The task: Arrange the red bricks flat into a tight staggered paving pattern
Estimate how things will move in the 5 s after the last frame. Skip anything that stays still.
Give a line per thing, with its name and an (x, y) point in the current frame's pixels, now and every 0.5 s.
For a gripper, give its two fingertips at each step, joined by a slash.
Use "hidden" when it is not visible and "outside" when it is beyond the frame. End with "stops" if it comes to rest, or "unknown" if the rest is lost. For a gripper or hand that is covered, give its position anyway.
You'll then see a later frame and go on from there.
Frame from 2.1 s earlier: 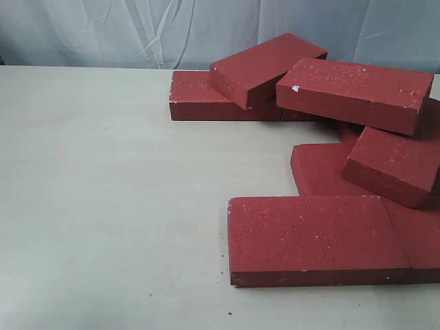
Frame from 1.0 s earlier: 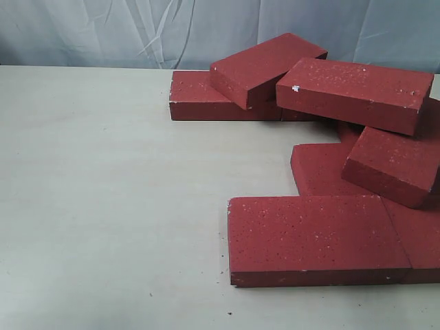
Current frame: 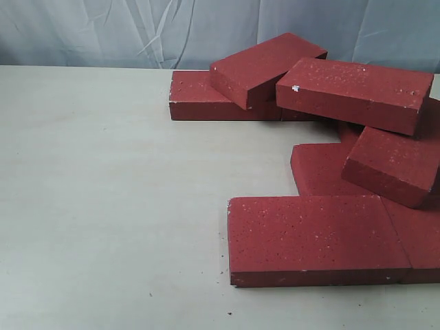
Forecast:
red brick with white chip: (354, 95) (354, 95) (354, 95) (355, 95) (359, 94) (364, 92) (358, 49) (242, 77) (148, 127) (130, 141) (131, 147)
robot's left gripper: outside outside outside (85, 84)/(85, 84) (88, 86)/(89, 86) (88, 86)/(89, 86) (62, 76)/(63, 76) outside outside stops
robot's right gripper: outside (366, 36)/(366, 36) (331, 98)/(352, 60) (319, 106)/(338, 69) (322, 112)/(339, 80) (332, 111)/(344, 80) (325, 66)/(344, 29) (216, 101)/(222, 61) (118, 163)/(118, 125) (119, 174)/(120, 139) (125, 152)/(130, 122)

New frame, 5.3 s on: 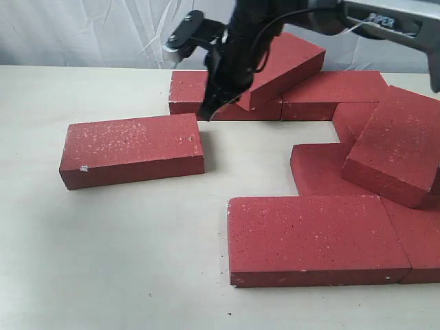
red brick with white chip: (132, 150) (132, 150) (132, 150) (132, 150) (134, 149) (144, 147) (156, 143) (158, 142) (158, 142) (159, 139) (156, 135)
robot's left gripper: outside (10, 136)/(10, 136) (24, 137)/(24, 137) (29, 137)/(29, 137) (59, 134)/(60, 134) (88, 127)/(88, 127) (96, 116)/(96, 116) (72, 117)/(73, 117) (79, 132)/(79, 132) (91, 126)/(91, 126) (90, 118)/(90, 118)
robot's right gripper: (211, 111)/(212, 110) (231, 122)/(232, 121) (238, 132)/(238, 132) (233, 135)/(233, 135) (217, 147)/(218, 146) (213, 151)/(214, 151) (228, 147)/(229, 147) (234, 135)/(234, 135) (183, 177)/(183, 176) (188, 164)/(189, 163) (186, 159)/(186, 158)

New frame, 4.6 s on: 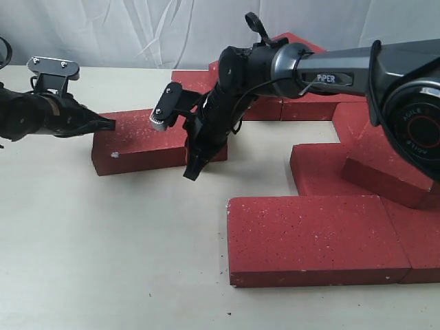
red brick with white chip: (159, 138) (155, 135) (156, 135) (157, 135) (160, 132) (160, 132) (162, 132) (171, 131) (179, 131) (191, 131) (206, 131)
robot's left gripper: (93, 121)/(93, 121) (79, 115)/(79, 115) (69, 128)/(70, 128) (95, 121)/(95, 121) (103, 111)/(103, 111) (74, 117)/(74, 117) (101, 126)/(102, 126) (112, 125)/(112, 125) (122, 126)/(123, 126) (136, 125)/(136, 125) (152, 127)/(152, 127)
robot's right gripper: (188, 163)/(188, 162) (186, 159)/(186, 159) (202, 150)/(202, 149) (230, 135)/(231, 135) (234, 137)/(235, 137) (208, 149)/(208, 148) (197, 159)/(197, 158) (208, 159)/(208, 158) (220, 160)/(220, 160) (232, 160)/(232, 160) (250, 160)/(250, 160)

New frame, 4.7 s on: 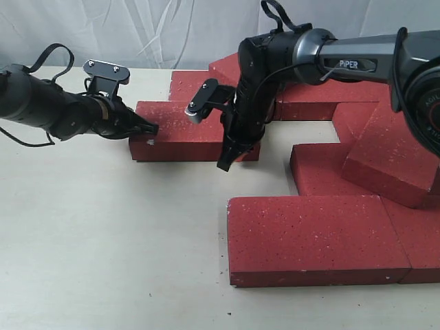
red brick with white chip: (195, 131) (213, 131) (226, 132) (231, 132) (235, 134) (236, 133) (237, 133) (242, 133) (250, 133) (258, 132) (268, 132)
robot's left gripper: (138, 124)/(138, 124) (159, 128)/(159, 128) (169, 126)/(169, 126) (169, 126)/(170, 126) (170, 128)/(170, 128) (147, 132)/(147, 133) (170, 122)/(170, 122) (176, 123)/(176, 123) (187, 119)/(188, 119) (193, 125)/(193, 125) (204, 125)/(204, 125)
robot's right gripper: (236, 159)/(236, 159) (255, 161)/(256, 160) (267, 160)/(268, 159) (270, 160)/(270, 159) (258, 160)/(258, 159) (268, 167)/(269, 166) (317, 116)/(317, 116) (316, 115)/(316, 115) stops

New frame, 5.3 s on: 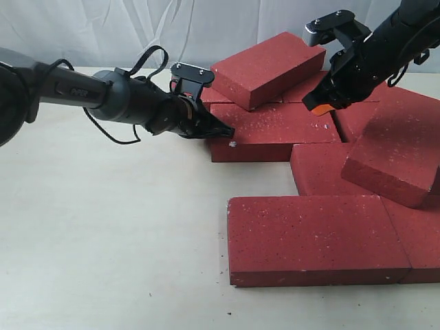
red brick with white chip: (274, 131) (282, 131) (286, 131) stops
plain red brick: (267, 70) (267, 70) (267, 70) (267, 70) (267, 70) (267, 70) (267, 70) (267, 70) (265, 69) (262, 62) (249, 66)
robot's left gripper: (209, 127)/(210, 127) (224, 128)/(224, 128) (221, 130)/(221, 130) (181, 126)/(181, 126) (138, 128)/(138, 128) (133, 120)/(133, 120) (135, 118)/(135, 118) (136, 117)/(136, 117) (138, 116)/(138, 116) (138, 115)/(138, 115) (70, 109)/(70, 109)
robot's right gripper: (314, 111)/(315, 111) (314, 111)/(315, 110) (314, 110)/(314, 110) (312, 105)/(313, 105) (293, 35)/(313, 38) (292, 66)/(317, 79) (285, 60)/(307, 76) (279, 68)/(300, 85) (286, 74)/(287, 75) (291, 55)/(292, 56) (275, 48)/(276, 48)

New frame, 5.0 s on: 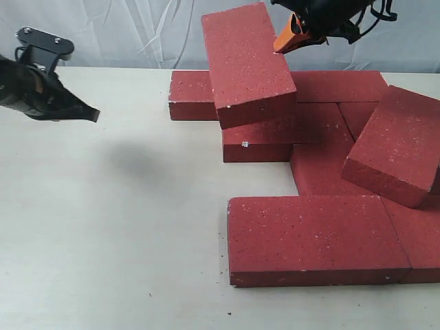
plain red brick: (249, 66) (139, 115) (137, 160) (140, 166) (140, 166) (140, 166) (140, 166) (140, 166) (137, 154) (145, 144) (147, 142)
robot's left gripper: (70, 109)/(70, 109) (36, 107)/(37, 107) (13, 109)/(14, 109) (12, 113)/(12, 113) (57, 90)/(58, 90) (84, 67)/(85, 67) (117, 94)/(117, 94) (117, 105)/(118, 106) (95, 127)/(95, 127) (84, 149)/(84, 149) (63, 147)/(63, 147)
robot's right gripper: (275, 48)/(276, 48) (168, 92)/(169, 92) (151, 135)/(167, 134) (173, 129)/(184, 125) (132, 210)/(132, 210) (150, 247)/(150, 246) (166, 254)/(166, 254) (155, 241)/(155, 241) (179, 200)/(179, 200) (220, 173)/(220, 173) (224, 139)/(224, 139)

